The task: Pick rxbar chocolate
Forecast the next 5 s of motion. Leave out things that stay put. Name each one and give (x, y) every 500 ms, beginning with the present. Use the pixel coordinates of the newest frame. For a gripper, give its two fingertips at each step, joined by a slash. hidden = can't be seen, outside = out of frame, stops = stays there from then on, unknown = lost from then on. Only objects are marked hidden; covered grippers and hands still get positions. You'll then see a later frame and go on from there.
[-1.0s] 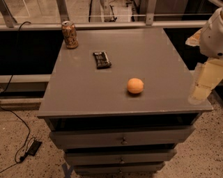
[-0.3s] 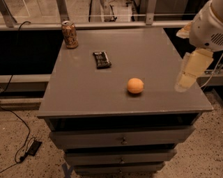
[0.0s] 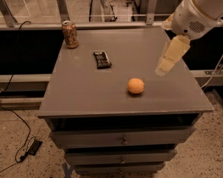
robot gripper: (159, 74)/(162, 26) (134, 58)/(146, 18) (116, 49)/(138, 15) (113, 48)/(138, 16) (105, 49)/(137, 22) (95, 51)/(132, 32) (84, 56)/(123, 43) (84, 60)/(120, 50) (84, 65)/(116, 57) (90, 65)/(111, 59) (96, 63)/(106, 59)

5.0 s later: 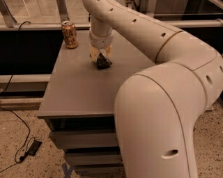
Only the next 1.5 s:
black rxbar chocolate bar: (101, 60) (101, 60) (101, 59) (100, 49)
robot gripper: (96, 63)/(106, 59) (96, 63)/(105, 59) (95, 62)/(105, 58) (94, 50)/(103, 46)

